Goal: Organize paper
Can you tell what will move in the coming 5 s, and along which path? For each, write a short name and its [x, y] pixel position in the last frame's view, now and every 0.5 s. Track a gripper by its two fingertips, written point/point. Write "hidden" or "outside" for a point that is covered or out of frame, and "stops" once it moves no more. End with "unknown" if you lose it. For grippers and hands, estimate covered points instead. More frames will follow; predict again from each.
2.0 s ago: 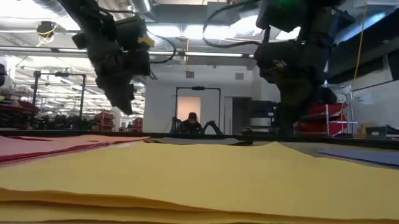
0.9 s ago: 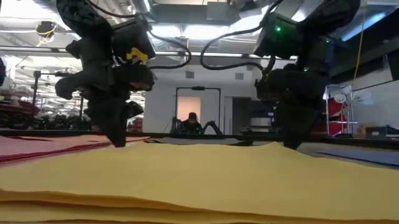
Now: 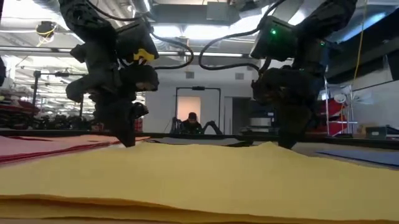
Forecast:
left gripper: [128, 147]/[133, 146] [128, 147]/[133, 146] [153, 117]/[156, 114] [152, 138]/[156, 136] [152, 144]/[157, 142] [152, 144]/[157, 142] [160, 128]/[156, 129] [181, 72]/[149, 91] [166, 64]/[137, 97] [139, 71]/[113, 106] [130, 70]/[105, 101]
right gripper: [287, 149]/[281, 147] [287, 149]/[281, 147] [287, 149]/[281, 147] [287, 149]/[281, 147] [287, 149]/[281, 147] [287, 149]/[281, 147] [287, 146]/[280, 142] [287, 131]/[282, 120] [294, 121]/[290, 104] [299, 121]/[293, 110] [310, 92]/[323, 105]

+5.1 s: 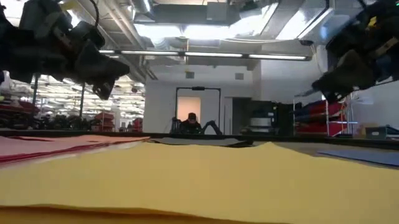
left gripper: [130, 69]/[105, 100] [125, 73]/[100, 102] [112, 57]/[95, 92] [104, 52]/[87, 86] [105, 60]/[80, 86] [109, 64]/[79, 87] [109, 64]/[78, 88] stops
right gripper: [312, 85]/[330, 103] [324, 76]/[347, 89] [326, 70]/[348, 91] [328, 67]/[349, 92] [325, 69]/[350, 92] [320, 73]/[350, 92] [318, 74]/[350, 92] stops

